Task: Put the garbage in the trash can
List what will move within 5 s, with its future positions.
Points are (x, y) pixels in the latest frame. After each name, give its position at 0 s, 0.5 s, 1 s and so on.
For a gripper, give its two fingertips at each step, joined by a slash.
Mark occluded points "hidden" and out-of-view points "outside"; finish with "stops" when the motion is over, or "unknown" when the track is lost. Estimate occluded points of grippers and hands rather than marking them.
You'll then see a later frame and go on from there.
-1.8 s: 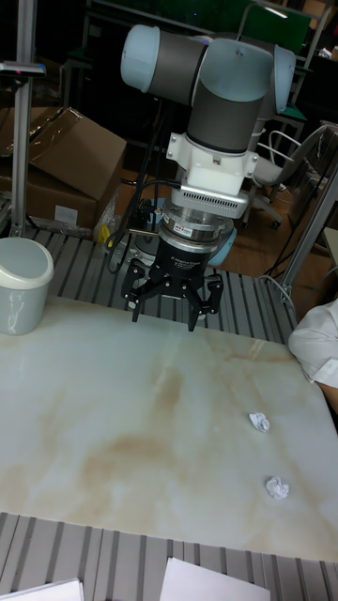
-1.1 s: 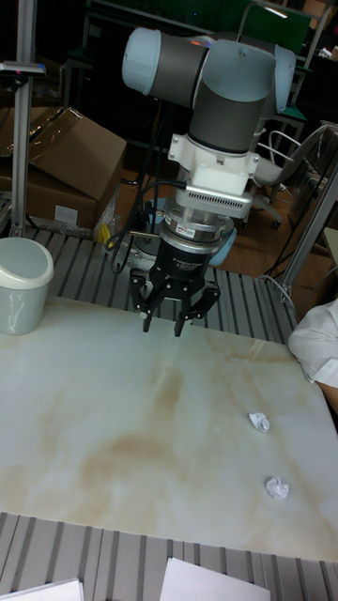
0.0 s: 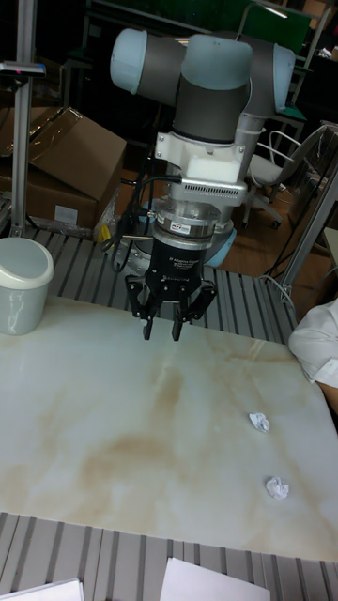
black two-finger gripper: (147, 339)/(176, 340) (149, 341)/(178, 341) (151, 341)/(178, 340) (163, 345)/(185, 344) (175, 348)/(192, 347) (186, 354)/(201, 352) (202, 368)/(227, 367) (219, 382)/(252, 381) (226, 388)/(260, 387) (236, 395)/(270, 395) (244, 401)/(278, 402)

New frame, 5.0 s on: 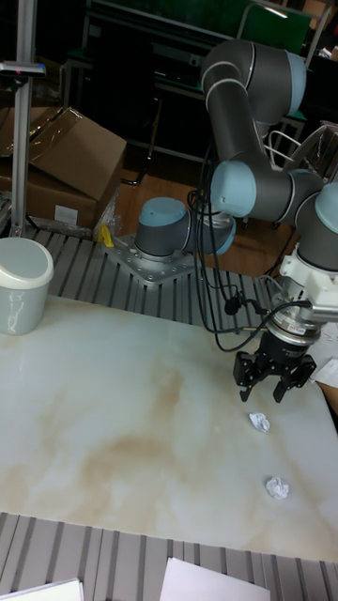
crumpled white paper ball: (259, 422) (259, 422) (259, 422) (260, 422) (260, 423) (261, 421) (262, 419) (248, 409) (226, 393) (207, 380) (182, 365)
black two-finger gripper: (244, 401)/(278, 402) (246, 410)/(278, 410) (248, 418)/(279, 419) (249, 424)/(278, 424) (249, 424)/(276, 425) (253, 422)/(272, 422) (257, 420)/(269, 420) (245, 410)/(254, 409) (222, 394)/(231, 393) (203, 381)/(212, 381) (179, 366)/(188, 366)

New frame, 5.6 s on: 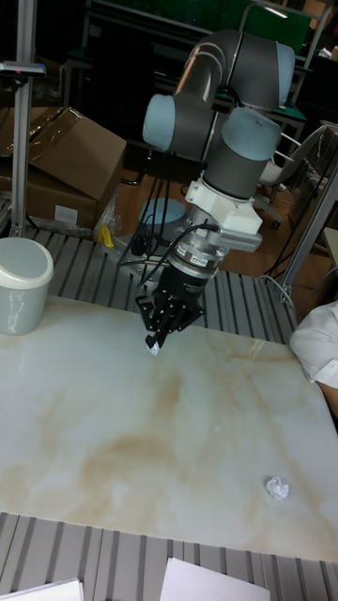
crumpled white paper ball: (153, 346) (127, 322) (113, 310) (99, 302) (85, 294) (74, 287) (60, 279) (48, 274) (37, 271) (39, 270) (42, 270)
black two-finger gripper: (149, 347)/(159, 347) (124, 322)/(133, 322) (109, 310)/(118, 311) (95, 302)/(104, 303) (81, 294)/(90, 294) (70, 287)/(79, 287) (57, 280)/(65, 278) (45, 274)/(53, 272) (35, 272)/(43, 270) (34, 272)/(45, 270) (32, 272)/(47, 269)

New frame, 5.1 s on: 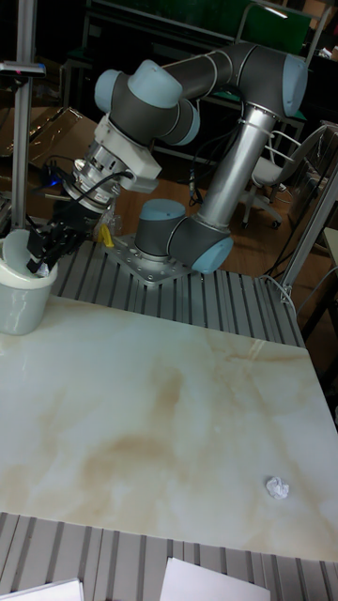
small gray trash can with white rim: (21, 286) (22, 289) (25, 292) stops
gray trash can swing lid: (24, 256) (26, 259) (29, 262) stops
black two-finger gripper: (32, 272)/(48, 269) (32, 271)/(49, 268) (31, 270)/(52, 266) (34, 267)/(54, 264) (43, 267)/(59, 264) (65, 280)/(77, 278) (87, 292)/(94, 292) (108, 305)/(115, 305) (139, 326)/(149, 325) (151, 342)/(168, 340) (162, 362)/(187, 360)

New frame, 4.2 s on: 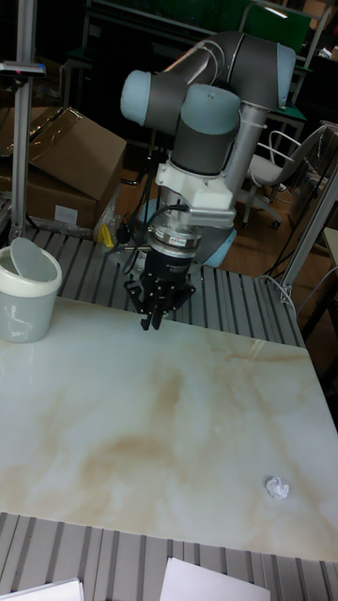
black two-finger gripper: (145, 330)/(156, 329) (156, 350)/(175, 348) (166, 370)/(195, 368) (186, 393)/(219, 389) (218, 424)/(253, 419) (226, 430)/(260, 425) (241, 439)/(273, 433) (253, 446)/(284, 440) (257, 459)/(286, 453) (260, 471)/(290, 466) (264, 480)/(294, 475)

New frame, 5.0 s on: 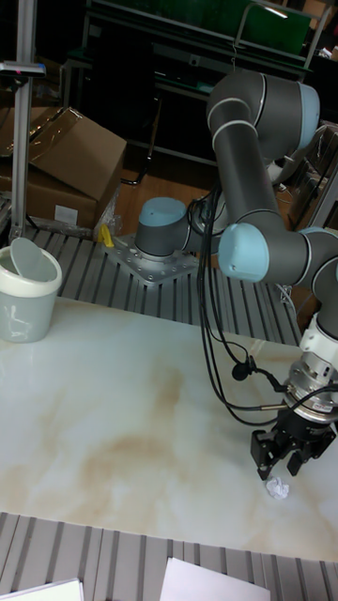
crumpled white paper ball: (277, 488) (279, 489) (282, 490) (264, 474) (235, 445) (205, 417) (179, 393) (154, 371) (129, 349) (120, 341) (112, 332)
black two-finger gripper: (264, 480)/(294, 475) (269, 487)/(291, 484) (275, 495)/(289, 493) (259, 479)/(271, 477) (230, 450)/(242, 448) (201, 420)/(212, 419) (175, 397)/(186, 396) (149, 375)/(161, 374) (124, 352)/(135, 353) (115, 344)/(127, 345) (107, 336)/(119, 337)

